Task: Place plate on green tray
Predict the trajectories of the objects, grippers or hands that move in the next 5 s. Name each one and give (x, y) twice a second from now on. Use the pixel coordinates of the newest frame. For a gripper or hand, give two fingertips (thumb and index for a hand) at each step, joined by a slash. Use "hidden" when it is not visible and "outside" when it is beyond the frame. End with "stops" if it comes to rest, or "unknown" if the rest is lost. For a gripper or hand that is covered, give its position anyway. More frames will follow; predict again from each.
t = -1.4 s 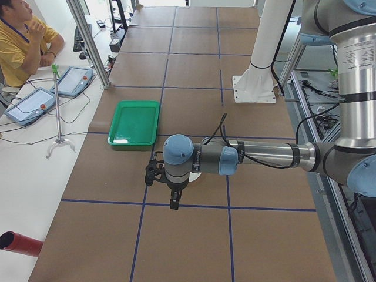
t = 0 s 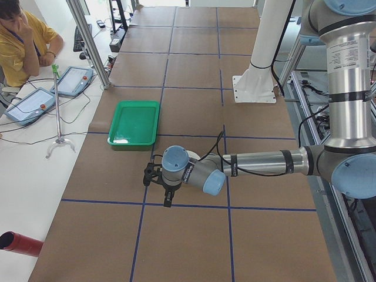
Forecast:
white plate with yellow utensil: (185, 166) (185, 166) (185, 166) (185, 166) (184, 162) (182, 151) (169, 140) (149, 129) (138, 122) stops
robot gripper: (167, 207)/(169, 196) (175, 199)/(176, 189) (178, 195)/(179, 186) (180, 191)/(181, 185) (180, 185)/(181, 181) (177, 177)/(177, 173) (162, 165)/(162, 161) (141, 151)/(141, 147) (129, 141)/(130, 138) (130, 139)/(131, 135) (131, 137)/(132, 133)
human hand on the left: (19, 22)/(23, 14) (14, 25)/(23, 22) (13, 26)/(23, 23) (12, 27)/(22, 23) (11, 29)/(21, 24) (10, 30)/(20, 26) (13, 30)/(21, 26) (19, 29)/(24, 25) stops

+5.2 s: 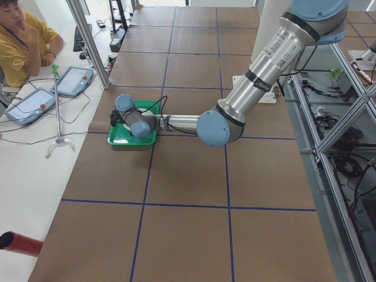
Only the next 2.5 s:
robot gripper: (132, 136)/(133, 132) (133, 145)/(135, 138) (136, 155)/(138, 146) (160, 200)/(162, 189) (168, 213)/(170, 202) (173, 221)/(175, 209)

